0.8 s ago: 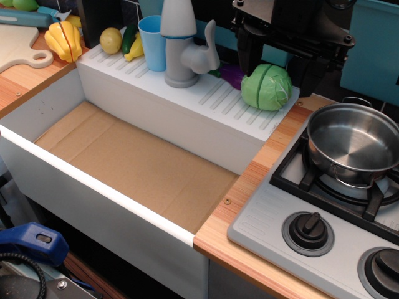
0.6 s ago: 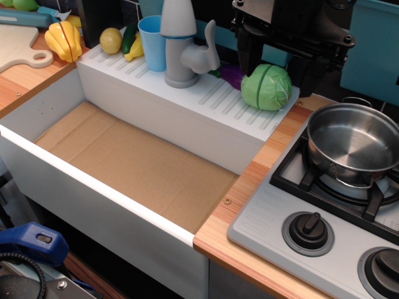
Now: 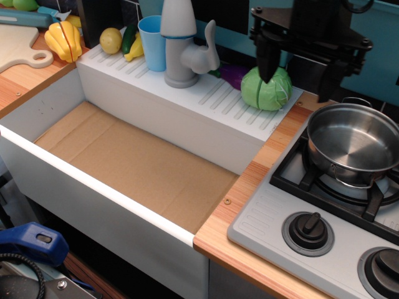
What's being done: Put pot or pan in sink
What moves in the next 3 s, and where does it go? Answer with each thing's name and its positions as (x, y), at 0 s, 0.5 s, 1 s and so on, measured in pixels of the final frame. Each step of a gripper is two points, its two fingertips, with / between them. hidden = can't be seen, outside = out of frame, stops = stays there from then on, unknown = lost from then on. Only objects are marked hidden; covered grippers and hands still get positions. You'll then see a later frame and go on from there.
stainless steel pot: (353, 143) (353, 143) (353, 143) (353, 143) (334, 136) (284, 138) (235, 139)
black robot gripper: (266, 83)/(322, 103) (283, 103)/(337, 115) (281, 118)/(331, 128) (299, 136)/(319, 139) (284, 131)/(292, 132) (236, 135)/(245, 135) (188, 138)/(197, 138)

